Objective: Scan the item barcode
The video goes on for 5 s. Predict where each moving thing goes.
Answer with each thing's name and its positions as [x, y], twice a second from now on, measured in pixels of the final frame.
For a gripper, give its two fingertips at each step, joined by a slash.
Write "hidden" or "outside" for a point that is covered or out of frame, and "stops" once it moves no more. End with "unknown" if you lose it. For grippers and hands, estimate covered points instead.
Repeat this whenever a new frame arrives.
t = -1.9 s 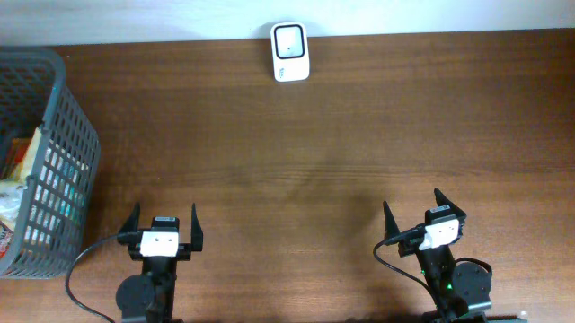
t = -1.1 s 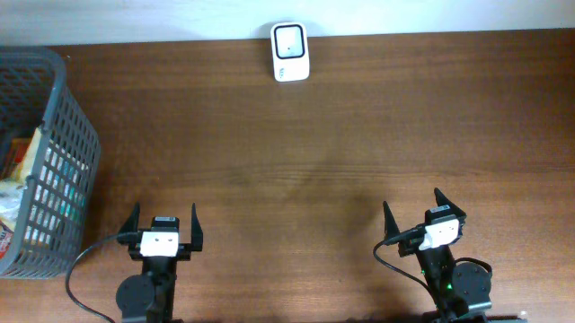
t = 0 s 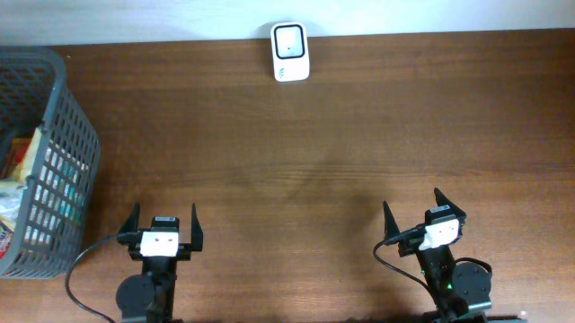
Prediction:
pale yellow snack bag: [20, 179] [20, 179] [20, 179] [20, 179] [20, 179] [20, 178] [10, 148] [133, 110] [301, 139] [330, 158] [330, 159]
robot's left gripper: [138, 204]/[190, 206] [139, 204]/[190, 206] [139, 153]/[194, 167] [131, 58]/[187, 72] outside outside/[13, 188] [12, 195]/[13, 194] [3, 79]/[5, 79] [294, 141]/[295, 141] [261, 117]/[301, 114] outside

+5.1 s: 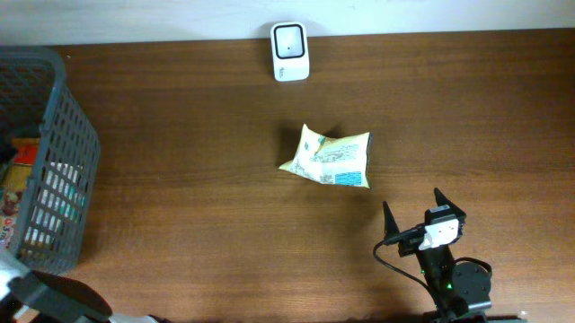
small teal tissue pack: [61, 203] [61, 203] hidden [135, 73] [210, 129] [244, 179] [252, 182] stops
white tube with gold cap: [50, 201] [50, 201] [50, 201] hidden [50, 201] [50, 201] [50, 201] [50, 201] [50, 201] [49, 201] [108, 133]
robot's left gripper: outside/[7, 148] [49, 198]/[66, 188] [71, 190]/[71, 190] [11, 79]/[11, 79] [244, 140]/[244, 140] [216, 132]/[257, 129] outside [7, 212]/[49, 191] [43, 217]/[72, 205] [56, 208]/[57, 208] [6, 88]/[9, 87]

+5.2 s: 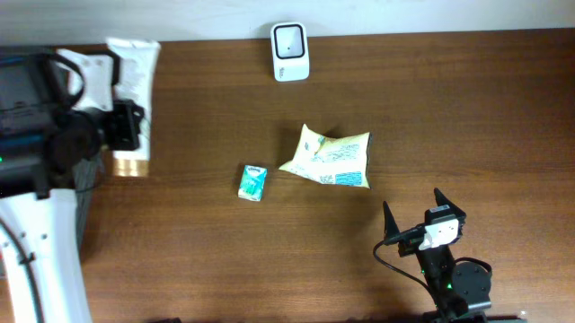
white tube with gold cap: [132, 106] [220, 174] [221, 181] stops
orange spaghetti packet: hidden [13, 199] [13, 199] [13, 199] [12, 199] [12, 196] [23, 104] [118, 137] [192, 185] [195, 190] [195, 190]
robot's left gripper: [138, 113]/[141, 113] [219, 176]/[221, 175] [126, 65]/[179, 64] outside/[19, 156] outside/[44, 190] [13, 192]/[16, 191] outside [170, 134]/[173, 134] [171, 166]/[212, 161] [100, 82]/[161, 77] [6, 101]/[72, 92]

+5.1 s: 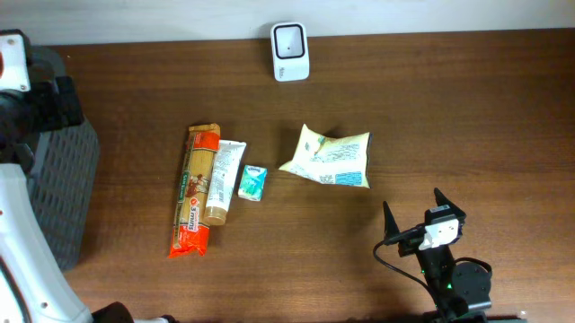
pale yellow snack bag: [330, 159] [330, 159] [330, 159] [330, 159] [332, 162] [334, 165] [333, 166] [340, 142] [332, 57] [312, 14] [305, 21]
robot's right gripper: [386, 202]/[432, 189] [392, 199]/[440, 189] [373, 181]/[418, 158] [342, 161]/[376, 153] [333, 162]/[348, 159] [353, 165]/[367, 164] [343, 169]/[344, 170] [361, 136]/[361, 136] [342, 43]/[342, 43] outside [310, 19]/[310, 19]

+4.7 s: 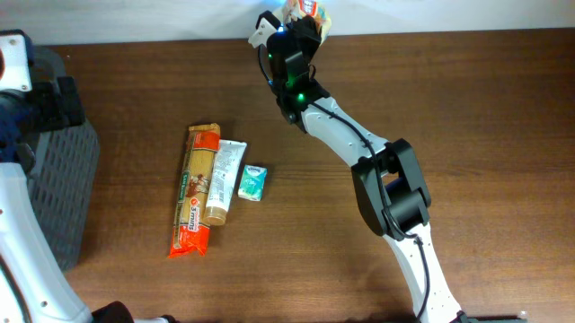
pale yellow snack bag: [304, 18] [306, 21] [354, 90] [404, 162] [418, 168] [431, 174] [442, 179] stops
small teal tissue pack: [252, 182] [252, 182] [252, 182] [252, 182] [252, 183] [252, 183] [268, 179] [315, 167] hidden [310, 179] [284, 183]
robot's right gripper: [307, 15]/[307, 15] [310, 18]/[310, 18] [330, 52]/[330, 52] [427, 168]/[435, 172] [399, 96]/[434, 109] [250, 179]/[260, 178] [257, 184]/[258, 184] [330, 168]/[330, 168] [273, 191]/[290, 178] [320, 174]/[320, 174] [251, 186]/[251, 186]

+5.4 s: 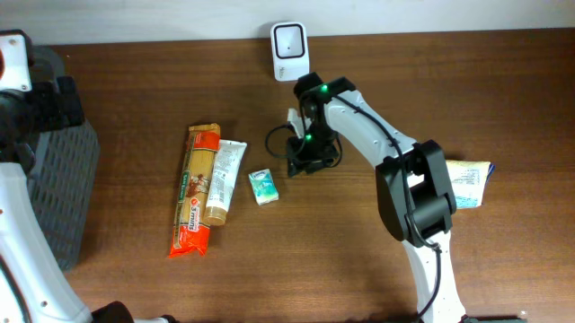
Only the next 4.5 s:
pale yellow snack bag: [442, 179] [442, 179] [440, 178] [438, 178] [438, 179] [438, 179] [438, 179] [448, 182] [460, 185] [461, 186]
small teal tissue pack: [263, 187] [262, 188] [272, 146] hidden hidden hidden hidden [380, 170] [397, 168] [398, 168]
white tube with gold cap: [224, 182] [224, 182] [224, 182] [224, 182] [224, 182] [224, 182] [224, 182] [224, 182] [224, 182] [239, 186]
robot's right gripper: [286, 174]/[301, 172] [266, 192]/[268, 191] [280, 135]/[280, 135] [317, 121]/[318, 121] [296, 20]/[296, 20] [292, 30]/[292, 30] [313, 139]/[314, 139] [380, 171]/[414, 171] [218, 159]/[251, 157] [215, 180]/[234, 180]

